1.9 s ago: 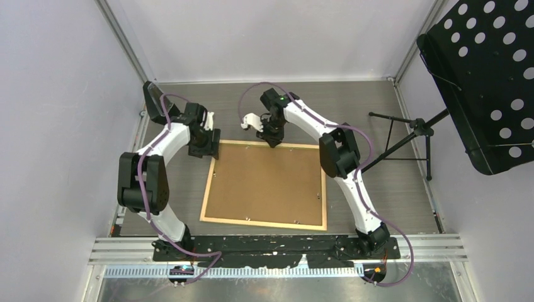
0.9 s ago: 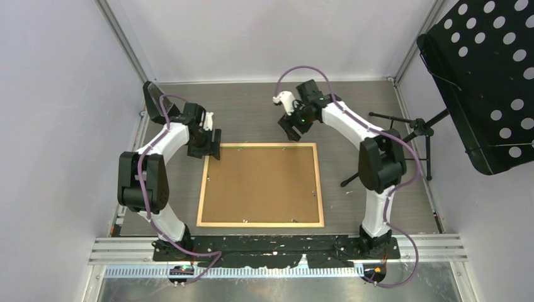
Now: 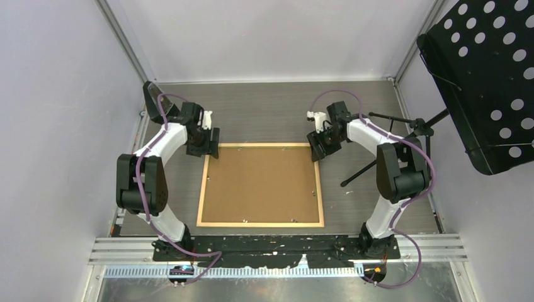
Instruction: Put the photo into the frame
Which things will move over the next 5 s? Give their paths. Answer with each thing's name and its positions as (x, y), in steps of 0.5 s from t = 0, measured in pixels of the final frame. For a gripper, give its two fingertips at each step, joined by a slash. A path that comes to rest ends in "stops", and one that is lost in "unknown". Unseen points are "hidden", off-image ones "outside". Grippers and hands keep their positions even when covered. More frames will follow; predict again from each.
green wooden picture frame with photo: (261, 184) (261, 184) (262, 179) (263, 173) stops
robot's right gripper: (313, 160)/(323, 155) (313, 163)/(319, 160) (311, 153)/(315, 152) (304, 137)/(314, 132) (316, 158)/(327, 150) (316, 167)/(326, 160) (314, 167)/(322, 161) (315, 167)/(321, 162) (316, 166)/(321, 162) (316, 165)/(320, 162) (311, 163)/(320, 156)

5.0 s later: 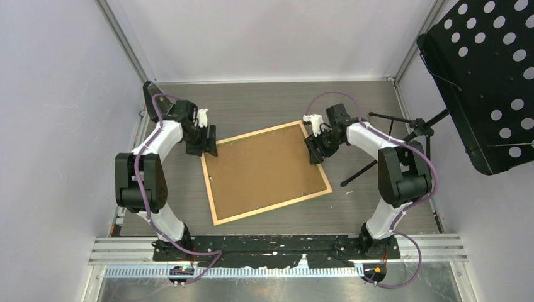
robot's right gripper: (311, 163)/(320, 156) (312, 163)/(320, 157) (313, 166)/(320, 160) (314, 165)/(319, 161) (315, 165)/(319, 161) (315, 165)/(319, 161) (316, 163)/(320, 160) (315, 162)/(322, 155) (315, 159)/(324, 148) (318, 188)/(321, 173) (317, 200)/(314, 183)

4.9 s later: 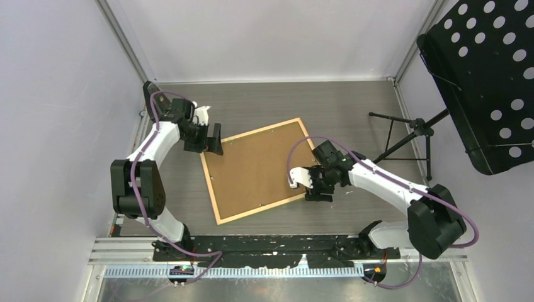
green wooden picture frame with photo: (263, 169) (263, 169) (263, 169) (263, 169) (263, 169) (263, 169) (263, 171) (261, 161) (259, 151) (257, 149) (255, 149)
robot's left gripper: (203, 152)/(222, 153) (203, 149)/(223, 150) (203, 149)/(223, 150) (203, 149)/(223, 150) (203, 149)/(223, 150) (203, 149)/(223, 150) (205, 149)/(224, 151) (206, 146)/(223, 158) (220, 162)/(232, 186) (232, 165)/(240, 190) (238, 162)/(244, 186)
robot's right gripper: (317, 200)/(314, 183) (317, 195)/(314, 183) (315, 195)/(312, 185) (315, 195)/(313, 187) (315, 195)/(313, 187) (315, 194)/(314, 190) (315, 197)/(314, 193) (305, 185)/(305, 182) (300, 181)/(300, 178) (297, 179)/(298, 176) (296, 178)/(296, 175)

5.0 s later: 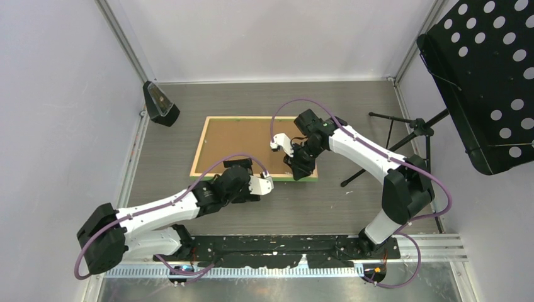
green wooden picture frame with photo: (255, 148) (255, 148) (255, 147) (255, 146) (255, 145) (245, 146) (244, 146) (246, 142) (247, 146) (248, 152) (252, 155)
robot's left gripper: (237, 162)/(243, 186) (237, 160)/(241, 177) (238, 166)/(240, 176) (238, 171)/(238, 174) (240, 163)/(240, 167) (239, 154)/(240, 158) (235, 149)/(236, 153) (233, 143)/(234, 147) (235, 146)/(236, 151) (237, 150)/(238, 154) (238, 151)/(239, 155)
robot's right gripper: (296, 178)/(296, 174) (296, 178)/(296, 174) (296, 178)/(296, 174) (295, 178)/(296, 172) (292, 168)/(298, 148) (300, 151)/(310, 127) (302, 138)/(314, 113) (307, 136)/(316, 108) (306, 140)/(314, 111) (301, 145)/(307, 115) (295, 149)/(298, 119)

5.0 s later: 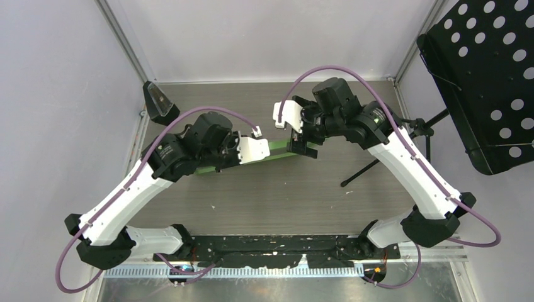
green wooden picture frame with photo: (253, 155) (250, 157) (249, 156) (251, 156) (257, 153) (263, 149) (269, 145) (271, 146) (269, 150) stops
robot's left gripper: (238, 151)/(239, 155) (236, 152)/(237, 156) (235, 151)/(236, 155) (234, 127)/(240, 151) (210, 101)/(230, 129) (205, 105)/(227, 131) (210, 111)/(231, 136) (214, 119)/(234, 144) (218, 126)/(235, 150) stops
robot's right gripper: (295, 149)/(298, 119) (296, 158)/(297, 131) (296, 150)/(296, 143) (295, 150)/(295, 144) (292, 145)/(293, 139) (301, 131)/(303, 127) (311, 129)/(314, 128) (304, 148)/(306, 149) (304, 154)/(306, 156) (305, 156)/(310, 160) (305, 155)/(315, 159)

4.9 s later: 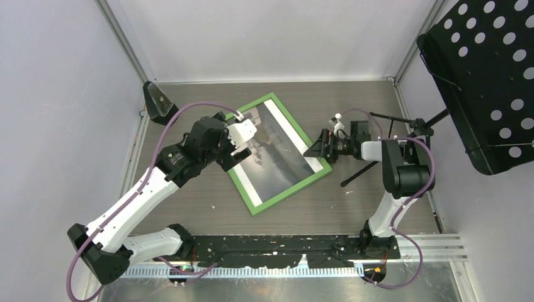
green wooden picture frame with photo: (270, 154) (270, 156) (270, 156) (268, 156) (263, 156) stops
robot's left gripper: (218, 129)/(235, 153) (215, 144)/(234, 159) (214, 164)/(235, 168) (219, 163)/(239, 162) (220, 148)/(239, 147) (228, 134)/(245, 132) (222, 124)/(241, 126) (217, 148)/(236, 155) (212, 172)/(230, 186) (217, 177)/(230, 197) (216, 177)/(225, 199)
robot's right gripper: (305, 154)/(314, 159) (309, 158)/(321, 159) (310, 162)/(324, 160) (306, 173)/(318, 164) (300, 195)/(308, 181) (288, 216)/(291, 201) (278, 187)/(283, 170) (292, 130)/(306, 118) (296, 122)/(311, 113) (298, 121)/(312, 114) (296, 127)/(310, 122)

